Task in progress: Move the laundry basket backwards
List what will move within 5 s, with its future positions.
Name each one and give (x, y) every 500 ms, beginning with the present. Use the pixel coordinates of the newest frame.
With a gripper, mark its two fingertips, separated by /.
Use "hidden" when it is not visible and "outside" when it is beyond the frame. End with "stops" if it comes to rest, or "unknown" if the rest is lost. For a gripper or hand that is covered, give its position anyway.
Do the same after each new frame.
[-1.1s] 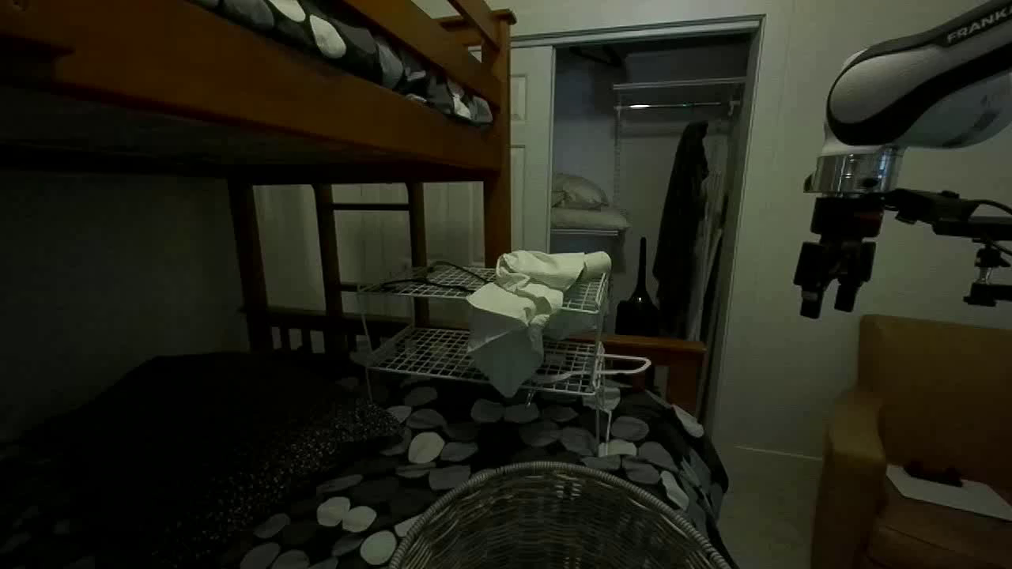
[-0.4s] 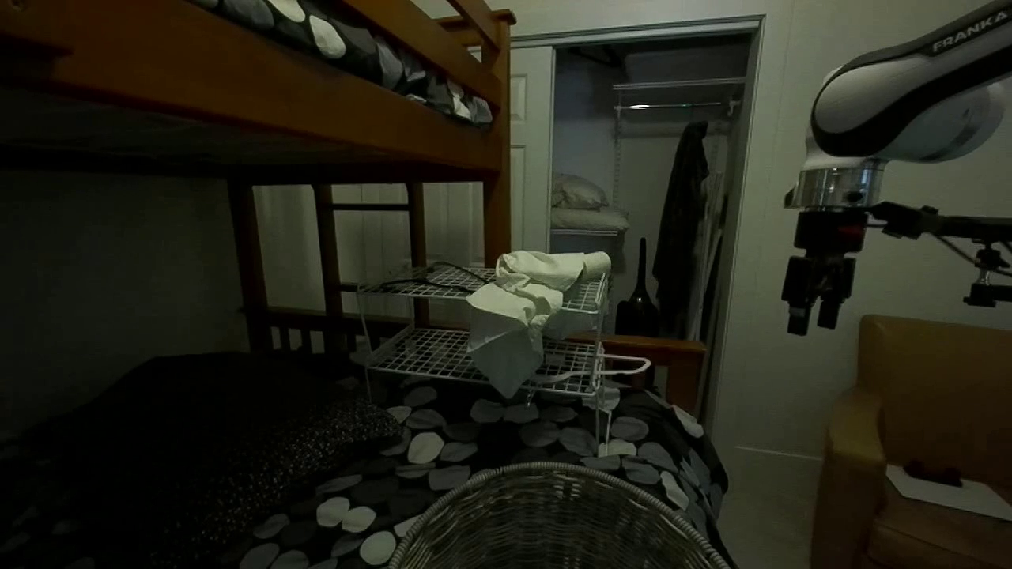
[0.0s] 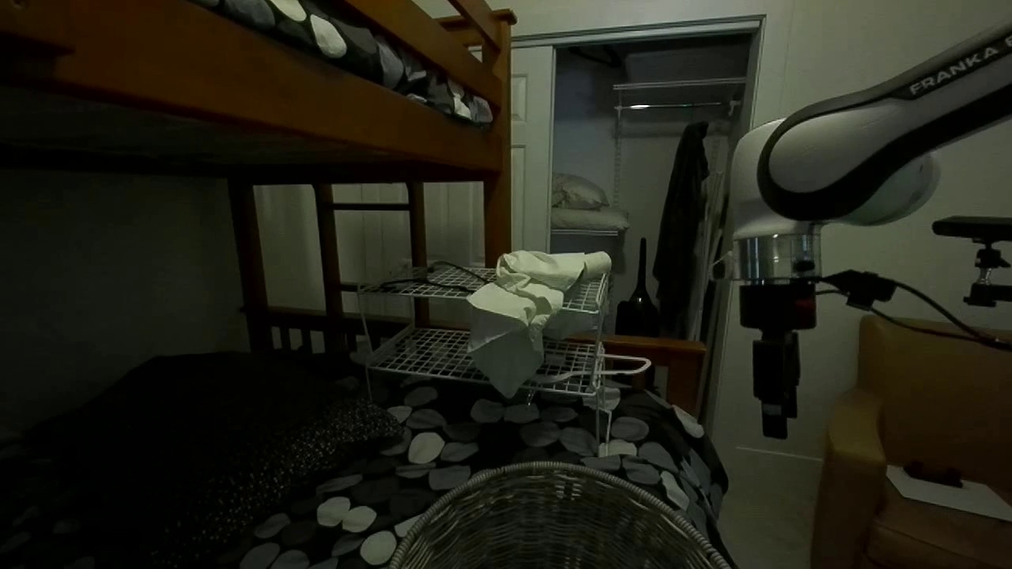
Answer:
wicker laundry basket: (558, 541) (558, 541) (558, 541) (558, 541) (558, 541) (531, 539) (486, 536) (418, 516) (359, 472) (334, 449) (269, 441)
cream plush toy: hidden hidden hidden hidden hidden hidden hidden hidden hidden (333, 499) (301, 475)
gripper: (786, 416)/(776, 435) (736, 479)/(770, 535) (691, 469)/(701, 521) (598, 427)/(563, 466) (611, 472)/(566, 512) (598, 519)/(570, 547) (578, 539)/(571, 547) (528, 517)/(520, 521) (491, 467)/(483, 469) (462, 385)/(455, 385) (398, 416)/(389, 415)

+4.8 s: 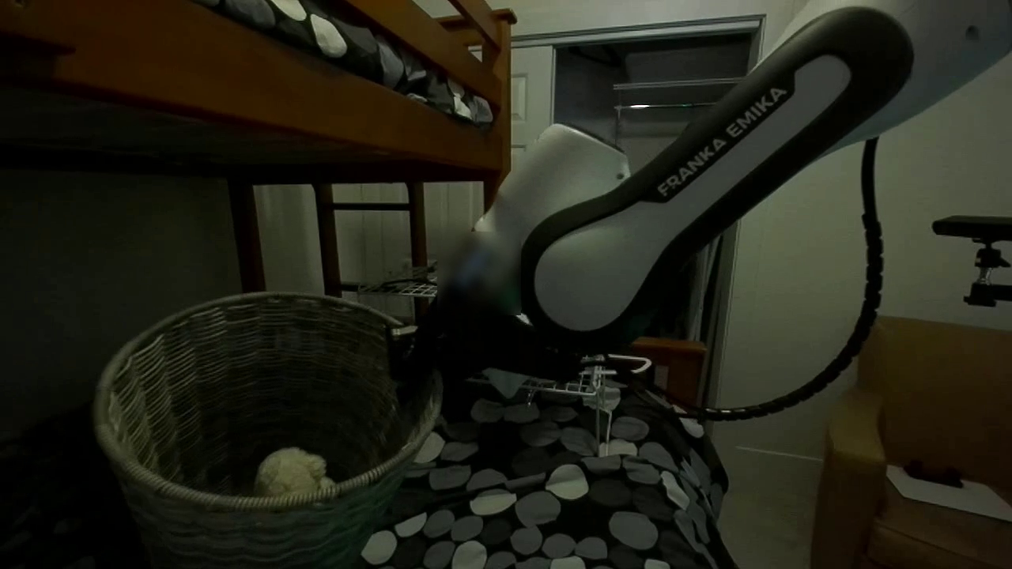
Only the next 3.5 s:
wicker laundry basket: (267, 443) (273, 439) (291, 426) (204, 485) (195, 484) (222, 481) (264, 499) (281, 498)
gripper: (408, 399)/(399, 398) (400, 409)/(391, 407) (407, 385)/(399, 383) (345, 475)/(335, 475) (318, 455)/(308, 452) (343, 464)/(334, 459) (354, 428)/(313, 405) (367, 369)/(286, 322)

